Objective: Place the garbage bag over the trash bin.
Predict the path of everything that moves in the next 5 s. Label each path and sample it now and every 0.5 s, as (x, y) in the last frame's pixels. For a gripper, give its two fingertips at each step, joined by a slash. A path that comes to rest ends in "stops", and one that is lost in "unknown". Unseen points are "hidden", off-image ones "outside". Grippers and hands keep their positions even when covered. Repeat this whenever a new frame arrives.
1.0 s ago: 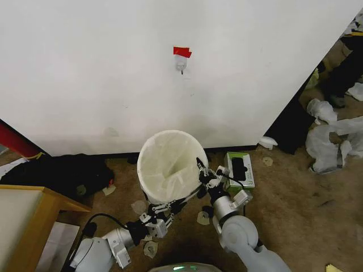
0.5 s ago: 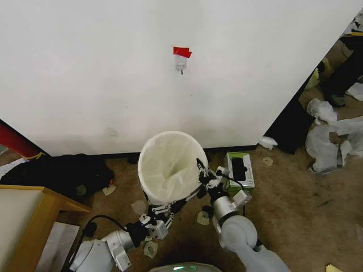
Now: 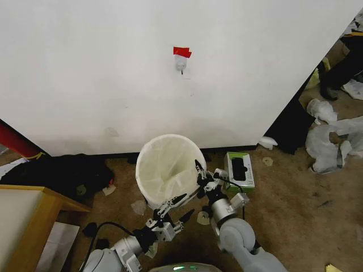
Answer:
white trash bin: (171, 172) (168, 173) (167, 173) (166, 174) (168, 173) (171, 172) (167, 177) (159, 183) (154, 186) (154, 190) (153, 196)
translucent white garbage bag: (171, 172) (168, 173) (167, 173) (167, 173) (168, 172) (171, 172) (167, 177) (159, 184) (154, 189) (153, 193) (153, 198)
robot's left gripper: (185, 193)/(193, 209) (184, 193)/(190, 206) (188, 202)/(188, 202) (187, 209)/(187, 209) (174, 201)/(175, 202) (188, 219)/(191, 236) (167, 177)/(184, 191) (166, 185)/(171, 187) (155, 182)/(155, 182) (152, 172)/(152, 172) (151, 168)/(151, 168)
robot's right gripper: (198, 159)/(198, 159) (196, 160)/(195, 160) (195, 160)/(195, 160) (193, 162)/(193, 162) (199, 162)/(199, 162) (199, 160)/(198, 160) (192, 162)/(192, 162) (186, 164)/(186, 164) (181, 167)/(181, 167) (182, 169)/(181, 169) (179, 173)/(178, 173)

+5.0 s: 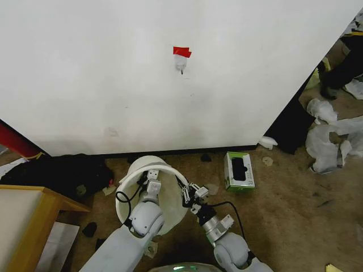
white trash bin: (153, 196) (150, 197) (150, 189) (162, 193) (174, 196) (178, 195) stops
translucent white garbage bag: (153, 198) (150, 201) (150, 192) (162, 194) (174, 196) (178, 195) stops
robot's left gripper: (151, 168)/(151, 168) (155, 172)/(155, 172) (162, 184)/(162, 184) (146, 153)/(154, 155) (137, 157)/(160, 163) (135, 158)/(163, 165) (120, 145)/(147, 144) (103, 135)/(133, 136) stops
robot's right gripper: (179, 173)/(178, 173) (176, 174)/(176, 175) (176, 170)/(176, 170) (195, 179)/(195, 179) (200, 182)/(197, 182) (217, 188)/(203, 187) (246, 159)/(222, 164) (281, 139)/(248, 142) stops

